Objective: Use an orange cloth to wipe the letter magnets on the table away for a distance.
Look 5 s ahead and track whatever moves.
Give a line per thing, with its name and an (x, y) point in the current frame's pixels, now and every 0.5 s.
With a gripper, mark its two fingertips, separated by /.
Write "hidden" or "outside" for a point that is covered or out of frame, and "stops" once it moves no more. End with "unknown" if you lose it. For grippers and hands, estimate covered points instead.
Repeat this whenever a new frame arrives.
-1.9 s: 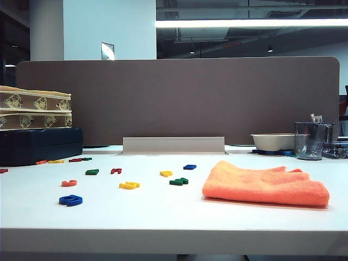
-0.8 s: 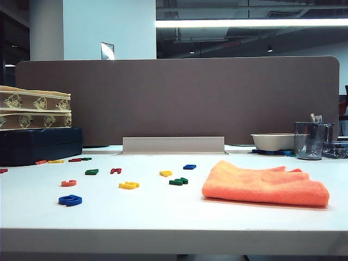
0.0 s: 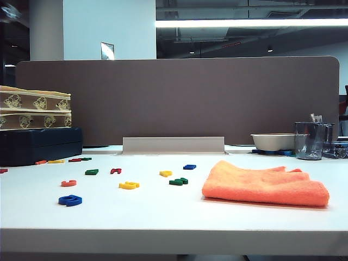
orange cloth: (264, 185) (264, 185) (264, 185) (264, 185) (264, 185) (264, 185) (261, 183) (260, 183) (188, 173) (141, 168) (93, 165)
dark green letter magnet: (179, 182) (179, 182) (179, 182) (179, 182) (179, 182) (179, 182) (179, 182) (179, 182) (134, 180) (95, 177) (47, 175)
small yellow letter magnet: (166, 173) (166, 173) (166, 173) (166, 173) (166, 173) (166, 173) (166, 173) (166, 173) (138, 172) hidden hidden
small blue letter magnet: (190, 167) (190, 167) (190, 167) (190, 167) (190, 167) (190, 167) hidden hidden hidden hidden (162, 161)
red letter magnet: (116, 171) (116, 171) (116, 171) (116, 171) (116, 171) (116, 171) (116, 171) (116, 171) (116, 171) (91, 170) (53, 169)
robot's left gripper: (18, 18)/(20, 17) (44, 60)/(47, 60) (102, 77)/(111, 75) (169, 91)/(183, 88) (231, 137)/(247, 137) (227, 158)/(250, 160) (228, 183)/(239, 186) (226, 187)/(227, 187) (161, 174)/(162, 174) (120, 165)/(121, 165) (73, 164)/(73, 164)

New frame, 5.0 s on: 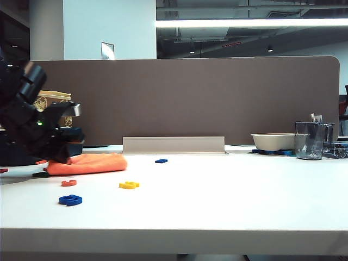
orange cloth: (88, 165) (82, 147) (134, 110) (172, 111) (170, 142) (146, 154) (108, 155) (120, 129) (145, 84) (159, 67) (187, 81)
dark green letter magnet: (41, 175) (31, 175) stops
small blue letter magnet: (162, 161) (162, 161) (162, 161) (162, 161) hidden hidden hidden (107, 158) stops
red letter magnet: (49, 169) (41, 169) stops
green letter magnet: hidden hidden (86, 159) (86, 159) (86, 159) (86, 159) (74, 159) (69, 159) stops
robot's left gripper: (69, 164)/(69, 164) (60, 138)/(61, 138) (120, 83)/(121, 83) (161, 86)/(161, 86) (163, 136)/(163, 136) (132, 143)/(133, 143) (92, 147)/(92, 147) (99, 116)/(99, 116) (131, 63)/(131, 63) (144, 39)/(145, 39) (164, 47)/(165, 47)

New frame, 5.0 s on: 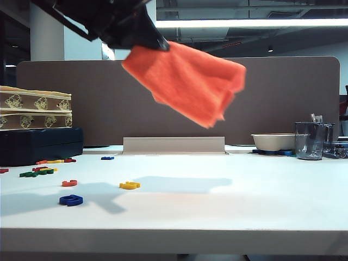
orange cloth: (188, 82) (167, 175) (101, 197) (60, 180) (42, 168) (45, 158) (79, 164) (114, 171) (90, 180) (29, 174) (29, 163)
round blue letter magnet: (71, 201) (71, 201) hidden hidden (34, 186) (37, 184) (38, 184) (38, 184) hidden hidden hidden
orange letter magnet: (69, 183) (69, 183) hidden hidden hidden (50, 179) (50, 179) (50, 179) hidden hidden hidden
large yellow letter magnet: (129, 185) hidden hidden hidden hidden hidden hidden (51, 165) hidden hidden hidden
dark green letter magnet: (28, 175) (28, 175) hidden hidden hidden hidden hidden (21, 167) hidden hidden hidden
small yellow letter magnet: (48, 170) (48, 170) hidden hidden hidden hidden hidden (41, 167) hidden hidden hidden
robot's left gripper: (165, 47)/(166, 47) (147, 139)/(148, 139) (83, 185)/(84, 185) (42, 162)/(43, 162) (28, 153)/(28, 153) (29, 142)/(30, 142) (77, 123)/(77, 122) (102, 149)/(102, 149) (67, 181)/(67, 181) outside (3, 151)/(4, 151)

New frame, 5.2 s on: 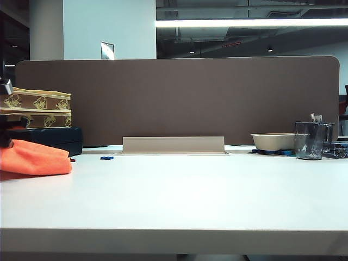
orange cloth: (30, 159) (56, 109) (95, 93) (122, 125) (108, 174) (99, 196) stops
robot's left gripper: (10, 145)/(10, 145) (39, 75)/(40, 75) (73, 52)/(74, 51) (108, 87)/(108, 87) (93, 144)/(99, 142) (98, 133)/(106, 130) (94, 86)/(103, 81) (47, 20)/(56, 14) (3, 10)/(14, 4) outside outside

